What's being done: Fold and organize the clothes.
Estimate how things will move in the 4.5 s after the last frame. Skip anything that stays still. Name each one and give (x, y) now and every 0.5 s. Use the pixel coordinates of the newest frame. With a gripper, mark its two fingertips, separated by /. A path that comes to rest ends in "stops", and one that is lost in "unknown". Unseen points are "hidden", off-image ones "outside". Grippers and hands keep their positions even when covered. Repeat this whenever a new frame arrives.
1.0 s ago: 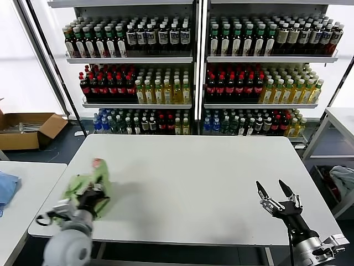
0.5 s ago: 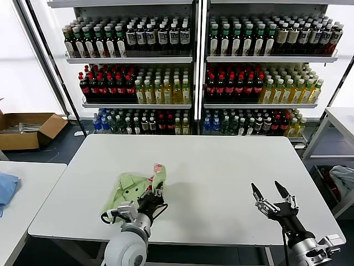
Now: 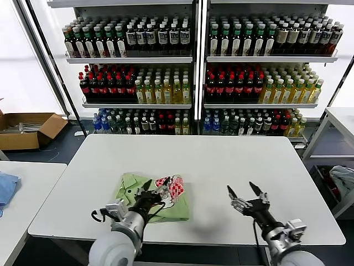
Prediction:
green shirt with red checkered print: (153, 199) (150, 199) (153, 199) (185, 199) (192, 198) (189, 198) stops
robot's left gripper: (153, 180)/(169, 177) (115, 173)/(137, 169) (105, 175)/(127, 170) (107, 176)/(129, 170) (111, 179)/(133, 173) (110, 183)/(131, 177) (109, 185)/(131, 180) (103, 179)/(126, 177) (91, 178)/(116, 178) (85, 180)/(111, 182)
robot's right gripper: (247, 185)/(225, 188) (195, 193)/(176, 198) (179, 200)/(168, 203) (212, 202)/(209, 203) (235, 185)/(220, 192) (220, 187)/(201, 193) (215, 167)/(196, 173) (252, 176)/(231, 181) (274, 190)/(251, 194) (274, 197)/(251, 202)

